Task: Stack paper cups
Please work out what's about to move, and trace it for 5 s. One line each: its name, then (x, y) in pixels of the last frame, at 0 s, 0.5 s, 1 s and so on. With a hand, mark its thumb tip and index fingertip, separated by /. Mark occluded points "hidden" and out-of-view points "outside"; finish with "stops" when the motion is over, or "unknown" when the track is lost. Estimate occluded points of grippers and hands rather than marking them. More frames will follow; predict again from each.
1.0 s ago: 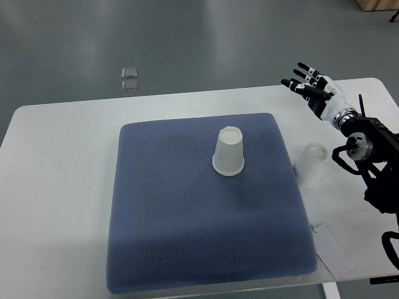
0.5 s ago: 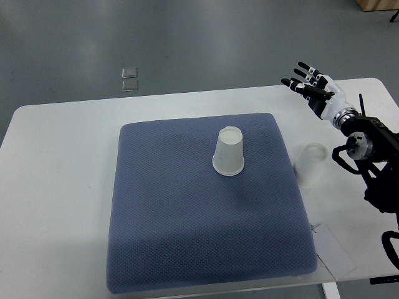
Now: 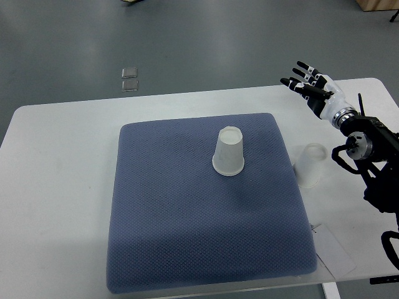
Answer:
white paper cup: (310, 165) (310, 165) (310, 165) (310, 165) (310, 165) (310, 165) (310, 165) (310, 165) (310, 165) (311, 165) (309, 146)
black and white robot hand: (281, 80)/(297, 62) (281, 79)/(297, 60) (298, 64)/(314, 40) (320, 51)/(331, 15) (347, 75)/(337, 28) (368, 115)/(340, 74) (343, 143)/(309, 108) (335, 161)/(299, 130) (330, 168)/(298, 142) (324, 169)/(299, 150) (319, 147)/(300, 132)

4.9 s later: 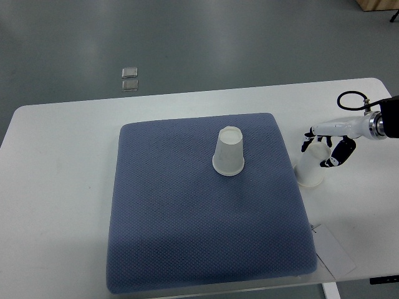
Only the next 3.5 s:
white paper cup: (312, 164) (296, 73) (246, 94) (237, 112) (232, 125) (228, 133) (228, 148) (228, 148)
black and white robot hand: (321, 164)/(302, 150) (311, 74)/(289, 56) (263, 93)/(236, 78) (253, 111)/(226, 98) (247, 123)/(221, 112) (242, 131)/(217, 120) (251, 138)/(208, 110) (281, 65)/(276, 33)

